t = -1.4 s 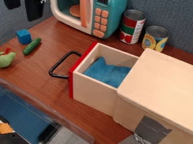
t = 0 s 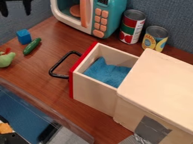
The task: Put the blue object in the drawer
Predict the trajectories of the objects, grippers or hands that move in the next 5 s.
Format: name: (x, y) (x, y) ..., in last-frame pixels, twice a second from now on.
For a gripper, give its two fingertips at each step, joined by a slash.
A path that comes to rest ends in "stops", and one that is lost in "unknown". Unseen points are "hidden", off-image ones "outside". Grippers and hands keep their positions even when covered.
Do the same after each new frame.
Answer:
blue cube: (24, 37) (24, 37) (24, 37) (24, 37) (24, 37) (21, 37) (18, 38) (24, 29) (43, 16) (70, 22) (89, 47)
black robot gripper: (5, 16)/(28, 15) (5, 20)/(27, 19) (4, 25)/(26, 24) (7, 29)/(28, 27) (12, 33)/(32, 29) (9, 37)/(29, 33) (8, 40)/(25, 37) (16, 30)/(31, 30) (34, 15)/(51, 17) (60, 19)/(78, 23) (79, 44)/(97, 50)

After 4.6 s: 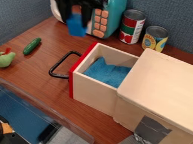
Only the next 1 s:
blue cube: (76, 25) (92, 51) (100, 68)
black robot gripper: (66, 23)/(84, 27) (82, 48)/(99, 54) (92, 62)/(109, 69)

